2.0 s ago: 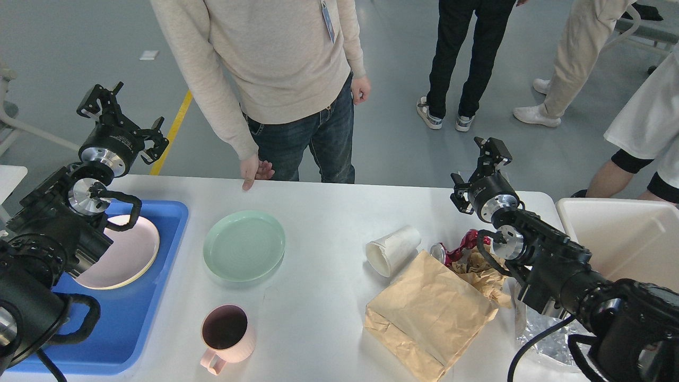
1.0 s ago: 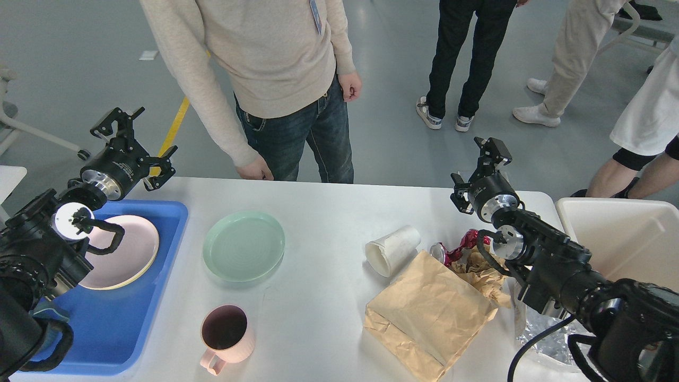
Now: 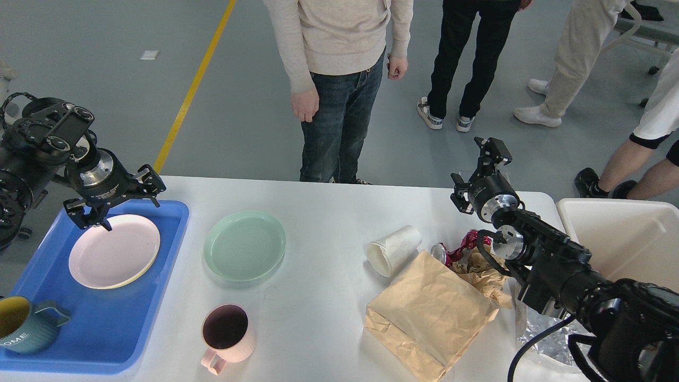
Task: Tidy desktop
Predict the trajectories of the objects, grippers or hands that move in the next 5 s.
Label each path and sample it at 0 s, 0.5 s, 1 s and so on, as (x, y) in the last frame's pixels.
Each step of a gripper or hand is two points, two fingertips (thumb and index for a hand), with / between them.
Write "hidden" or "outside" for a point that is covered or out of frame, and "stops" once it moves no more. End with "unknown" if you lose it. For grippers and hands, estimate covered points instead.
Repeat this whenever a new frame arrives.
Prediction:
pink mug: (227, 338) (227, 338) (227, 338) (227, 338) (227, 338) (228, 339) (213, 298) (158, 264) (103, 300) (98, 314) (97, 316)
hand on the left: (315, 110)/(310, 121) (332, 121)/(325, 132) (327, 130)/(320, 141) (312, 129)/(306, 139) (318, 118)/(313, 126) (314, 91)/(308, 96) (289, 70)/(284, 76) (251, 59)/(246, 67) (215, 75)/(210, 84) (189, 93)/(181, 99) (184, 98)/(177, 105)
hand on the right: (389, 73)/(394, 81) (404, 82)/(408, 89) (412, 92)/(416, 100) (412, 109)/(416, 117) (413, 133)/(418, 143) (408, 143)/(414, 153) (360, 125)/(366, 134) (291, 106)/(296, 113) (273, 113)/(279, 121) (284, 110)/(292, 119) (280, 93)/(287, 101)
robot's left gripper: (147, 208)/(100, 225) (177, 229)/(127, 227) (194, 283)/(143, 279) (214, 322)/(166, 318) (219, 333)/(197, 331) (209, 334)/(209, 334) (200, 300)/(200, 300) (134, 258)/(134, 258) (71, 306)/(71, 306) (69, 320)/(69, 320) (80, 316)/(58, 322)

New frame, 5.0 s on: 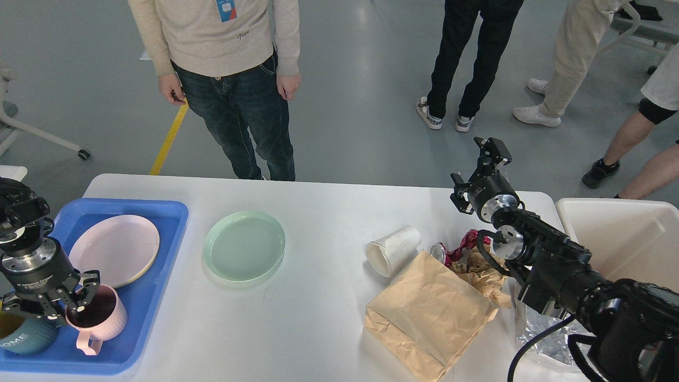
green plate: (244, 246) (244, 246) (244, 246) (244, 246) (244, 246) (244, 246) (244, 246) (244, 246) (239, 253) (235, 260) (237, 263)
hand on the left: (184, 98)/(177, 105) (178, 91)/(172, 98) (188, 97)/(182, 103) (228, 97)/(224, 104) (295, 83)/(290, 92) (290, 79)/(285, 88) (279, 75)/(273, 83) (272, 73)/(266, 81) (273, 76)/(268, 83) (276, 79)/(271, 86) (277, 80)/(272, 87)
hand on the right: (280, 92)/(286, 101) (273, 79)/(279, 87) (288, 58)/(295, 65) (328, 55)/(333, 62) (365, 56)/(370, 62) (359, 61)/(364, 68) (350, 68)/(356, 75) (346, 72)/(351, 79) (349, 70)/(354, 78) (353, 69)/(358, 76) (354, 70)/(360, 77)
robot's left gripper: (80, 315)/(58, 322) (86, 284)/(31, 299) (105, 172)/(49, 178) (177, 201)/(127, 201) (232, 222)/(194, 226) (201, 245)/(159, 251) (210, 250)/(172, 260) (215, 263)/(188, 272) (213, 270)/(193, 276) (212, 291)/(200, 294) (205, 302)/(205, 302)

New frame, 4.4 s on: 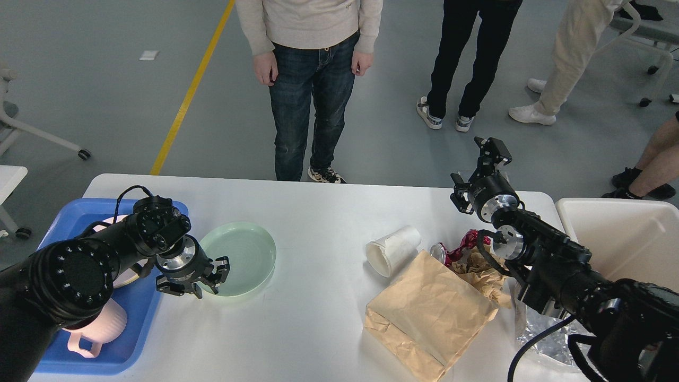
green plate: (234, 260) (237, 263) (239, 265) (229, 221) (195, 155) (139, 189) (127, 208) (116, 227) (110, 237) (111, 244) (112, 250)
hand on the left: (276, 79)/(271, 86) (277, 79)/(272, 87) (279, 80)/(273, 88) (273, 78)/(268, 85) (256, 73)/(251, 79) (239, 84)/(234, 90) (225, 82)/(222, 90) (212, 81)/(211, 89) (190, 18)/(190, 31) (195, 15)/(198, 27) (201, 11)/(207, 24)
hand on the right: (352, 69)/(358, 76) (354, 69)/(359, 77) (356, 70)/(361, 77) (353, 72)/(358, 79) (344, 81)/(348, 88) (323, 85)/(328, 93) (309, 86)/(315, 95) (295, 87)/(301, 97) (294, 41)/(306, 54) (291, 25)/(293, 37) (287, 9)/(280, 21)
robot's left gripper: (211, 289)/(200, 293) (205, 301)/(205, 301) (203, 288)/(203, 288) (187, 235)/(187, 235) (141, 129)/(141, 129) (85, 207)/(85, 207) (54, 235)/(54, 235) (54, 250)/(54, 250) (58, 248)/(51, 251) (66, 220)/(20, 240) (110, 179)/(87, 214)

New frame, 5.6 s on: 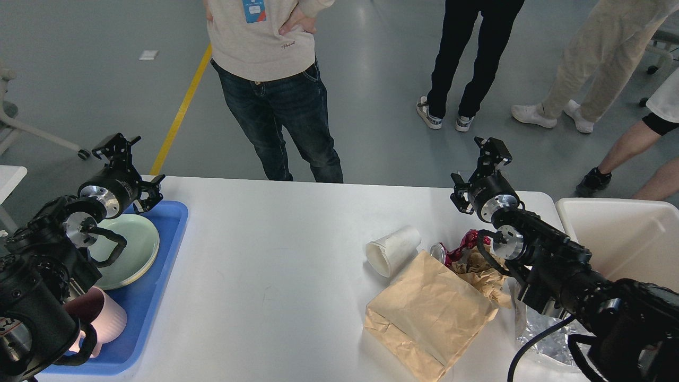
hand on the left: (207, 11)/(211, 22) (208, 17)/(212, 31) (214, 19)/(220, 32) (215, 21)/(221, 34) (221, 22)/(223, 34) (227, 25)/(231, 37) (218, 22)/(223, 35) (209, 20)/(214, 32) (203, 20)/(210, 33) (209, 24)/(218, 40) (208, 29)/(219, 47)
hand on the right: (294, 19)/(281, 33) (297, 18)/(286, 32) (303, 7)/(295, 20) (303, 7)/(297, 20) (304, 8)/(301, 21) (307, 7)/(306, 19) (301, 25)/(298, 38) (294, 44)/(290, 58) (292, 57)/(286, 72) (299, 52)/(294, 69) outside
robot's left gripper: (132, 134)/(157, 168) (153, 94)/(185, 126) (186, 93)/(217, 125) (178, 101)/(209, 132) (193, 110)/(217, 142) (185, 111)/(212, 139) stops
robot's right gripper: (473, 138)/(453, 171) (473, 138)/(453, 171) (473, 138)/(453, 171) (473, 138)/(453, 171) (473, 138)/(453, 171) (473, 138)/(453, 171) (473, 138)/(453, 171) (473, 138)/(453, 171) (474, 138)/(453, 171) (487, 130)/(466, 164) (490, 127)/(468, 160)

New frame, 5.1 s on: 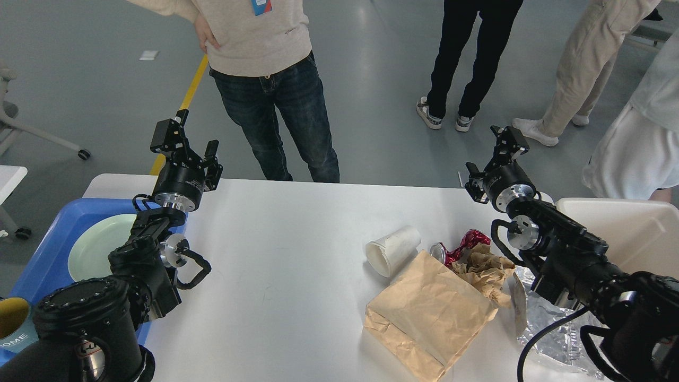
brown paper bag: (431, 315) (431, 315) (431, 315) (431, 315) (431, 315) (431, 315) (431, 316) (430, 318) (427, 318) (438, 303) (468, 246)
hand on the left: (208, 30)/(219, 48) (207, 30)/(218, 48) (215, 33)/(225, 50) (242, 36)/(248, 54) (274, 39)/(279, 57) (304, 41)/(307, 59) (312, 41)/(314, 59) stops
hand on the right: outside (302, 42)/(319, 58) (311, 19)/(314, 31) (329, 12)/(325, 25) (362, 16)/(355, 32) (390, 16)/(384, 32) (393, 13)/(389, 28) (391, 13)/(386, 28) (393, 15)/(388, 30) (396, 17)/(391, 32) (398, 19)/(393, 34)
robot's right gripper: (490, 126)/(468, 160) (493, 102)/(471, 138) (463, 140)/(488, 163) (470, 222)/(510, 225) (441, 206)/(485, 203) (458, 259)/(500, 244) (453, 290)/(491, 274) (442, 307)/(481, 293) (458, 319)/(458, 319) (468, 311)/(468, 311) (501, 250)/(501, 250)

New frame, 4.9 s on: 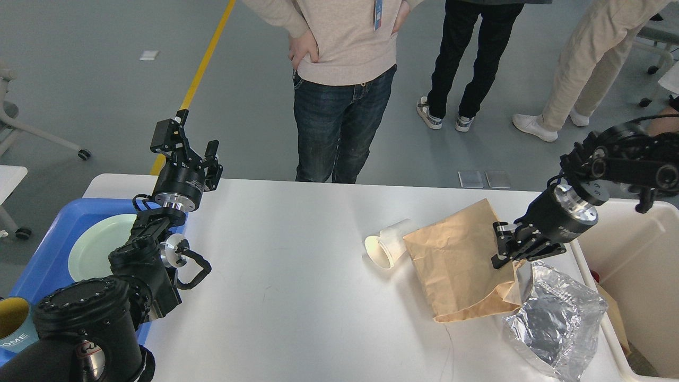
brown paper bag: (463, 261) (499, 189) (565, 142) (632, 197) (628, 255) (628, 274) stops
aluminium foil tray: (555, 320) (555, 320) (555, 320) (555, 320) (555, 320) (555, 320) (555, 320) (555, 320) (561, 325) (571, 329) (581, 331)
robot's right gripper: (496, 265)/(496, 265) (519, 186)/(519, 186) (591, 148)/(591, 148) (664, 227)/outside (641, 251)/outside (524, 174)/(566, 174) (461, 209)/(507, 202) (508, 268)/(554, 270) (508, 294)/(550, 303) (533, 310)/(533, 310) (551, 299)/(551, 299)

